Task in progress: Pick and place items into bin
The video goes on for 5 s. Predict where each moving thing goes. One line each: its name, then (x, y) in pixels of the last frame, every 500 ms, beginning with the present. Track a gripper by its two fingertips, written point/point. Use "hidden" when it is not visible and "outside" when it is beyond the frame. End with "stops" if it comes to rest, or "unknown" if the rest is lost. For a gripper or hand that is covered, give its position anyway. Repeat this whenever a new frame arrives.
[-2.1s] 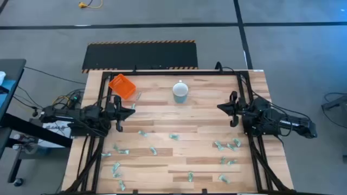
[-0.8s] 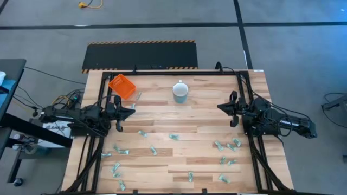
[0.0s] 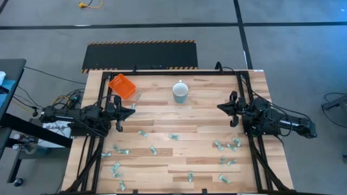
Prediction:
orange plastic basket: (122, 86) (122, 86) (122, 86) (122, 86) (122, 86) (122, 86) (122, 86) (124, 89) (133, 97) (143, 112) (151, 123)
green wrapped candy: (139, 96) (139, 96) (139, 96) (139, 96) (139, 96) (139, 96) (139, 96) (139, 96) hidden (150, 98) (150, 98)
green wrapped candy: (133, 108) (133, 108) (133, 108) (133, 108) (133, 108) (133, 108) (133, 108) (133, 108) (135, 112) hidden (139, 129)
robot's left gripper: (135, 111)/(135, 111) (135, 111)/(135, 111) (135, 111)/(135, 111) (135, 111)/(135, 111) (123, 96)/(123, 96) (128, 82)/(128, 82) (129, 84)/(129, 84) (133, 90)/(134, 91) (144, 103)/(144, 103) (151, 121)/(151, 121) (163, 132)/(163, 132)
robot's right gripper: (217, 106)/(217, 106) (217, 106)/(217, 106) (217, 106)/(217, 106) (219, 102)/(219, 102) (224, 98)/(224, 98) (223, 97)/(223, 97) (221, 100)/(221, 100) (218, 102)/(218, 102) stops

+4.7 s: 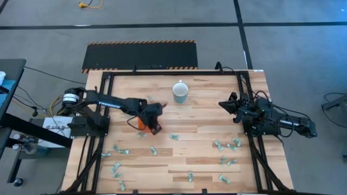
orange plastic basket: (147, 119) (153, 126) (156, 127) stops
robot's left gripper: (158, 127)/(158, 127) (163, 133)/(163, 133) (170, 135)/(170, 135) (159, 118)/(159, 118) (149, 100)/(149, 100) (151, 97)/(151, 97) (150, 94)/(148, 99) (149, 94)/(146, 100) (151, 96)/(148, 101) (150, 97)/(148, 101) (145, 99)/(145, 99)

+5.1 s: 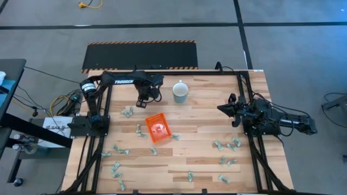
robot's left gripper: (145, 99)/(145, 99) (159, 111)/(159, 111) (161, 126)/(161, 126) (159, 126)/(159, 127) (156, 124)/(155, 128) (156, 118)/(156, 121) (152, 111)/(152, 114) (150, 111)/(150, 114) stops
robot's right gripper: (217, 107)/(217, 107) (217, 107)/(217, 107) (217, 107)/(217, 107) (217, 108)/(217, 108) (217, 108)/(217, 108) (221, 106)/(221, 106) (213, 111)/(213, 111) (215, 134)/(215, 134) (225, 147)/(225, 147) (222, 147)/(223, 146) (218, 148)/(222, 143)

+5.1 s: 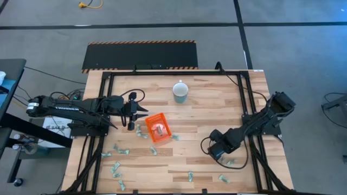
green wrapped candy: hidden hidden hidden (166, 123) (163, 127) (162, 131) stops
robot's right gripper: (218, 148)/(222, 143) (218, 147)/(219, 145) (208, 144)/(208, 144) (173, 127)/(173, 127) (163, 129)/(163, 128) (168, 130)/(169, 127) (179, 138)/(180, 134) (178, 137)/(179, 133) (176, 140)/(177, 134) (177, 137)/(177, 136) (179, 143)/(179, 143)

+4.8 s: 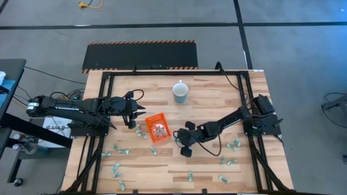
green wrapped candy: (177, 140) (172, 135) (164, 127) (160, 132) (160, 133) stops
robot's right gripper: (179, 141)/(179, 141) (173, 135)/(173, 135) (167, 128)/(167, 128) (166, 130)/(166, 126) (192, 130)/(194, 127) (229, 139)/(232, 136) (230, 149)/(234, 143) (231, 149)/(236, 142) (230, 150)/(235, 144) (231, 148)/(232, 147) (221, 148)/(221, 148)

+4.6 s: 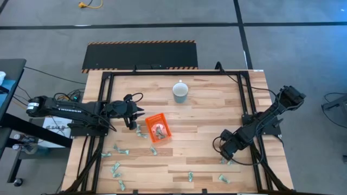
green wrapped candy: hidden hidden (179, 123) (164, 125) (160, 128) stops
robot's left gripper: (145, 110)/(145, 113) (144, 109)/(145, 112) (144, 109)/(145, 112) (135, 105)/(137, 107) (128, 109)/(130, 110) (126, 113)/(128, 114) (122, 115)/(124, 115) (127, 115)/(130, 116) (124, 116)/(131, 116) (124, 117)/(131, 117) (126, 114)/(128, 114)
robot's right gripper: (231, 148)/(231, 147) (215, 145)/(215, 145) (178, 124)/(178, 124) (164, 126)/(164, 126) (160, 131)/(160, 127) (171, 128)/(171, 123) (186, 125)/(186, 120) (198, 124)/(198, 120) (197, 125)/(197, 121) stops

